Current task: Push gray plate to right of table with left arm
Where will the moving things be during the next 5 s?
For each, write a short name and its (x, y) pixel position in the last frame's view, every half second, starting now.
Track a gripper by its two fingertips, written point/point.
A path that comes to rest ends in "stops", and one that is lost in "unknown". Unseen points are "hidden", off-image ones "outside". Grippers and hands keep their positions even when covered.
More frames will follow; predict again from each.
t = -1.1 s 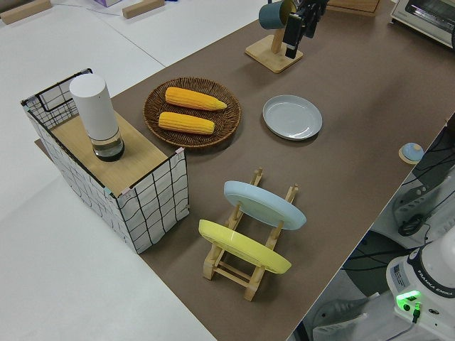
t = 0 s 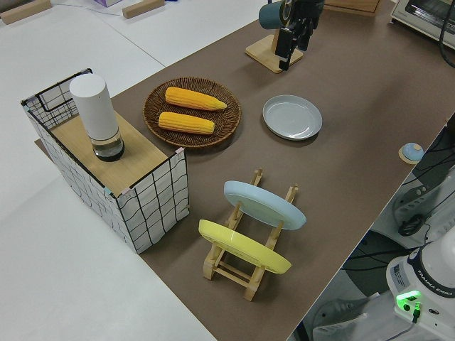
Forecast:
gray plate: (292, 117) (292, 117) (292, 117) (292, 117) (292, 117) (299, 111) (305, 105) (312, 98) (328, 87) (344, 77) (358, 69)
black robot gripper: (284, 69)/(301, 50) (270, 101)/(287, 82) (259, 128)/(274, 111) (267, 132)/(276, 121) (274, 136)/(277, 132) (284, 130)/(286, 126) (293, 123)/(295, 120) (303, 116)/(305, 113) (322, 105)/(324, 102) (341, 94)/(343, 90) (356, 86)/(358, 83)

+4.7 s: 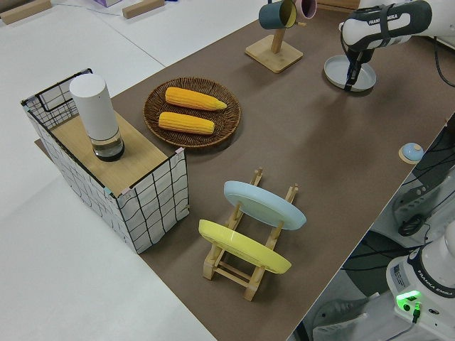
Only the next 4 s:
gray plate: (350, 73) (363, 67) (371, 64) stops
black robot gripper: (347, 90)/(349, 87) (360, 84)/(362, 81) (368, 82)/(371, 77) (368, 87)/(374, 75) (370, 84)/(376, 71) (370, 59)/(377, 47) (357, 42)/(368, 29) (332, 38)/(349, 23) (308, 34)/(330, 16)

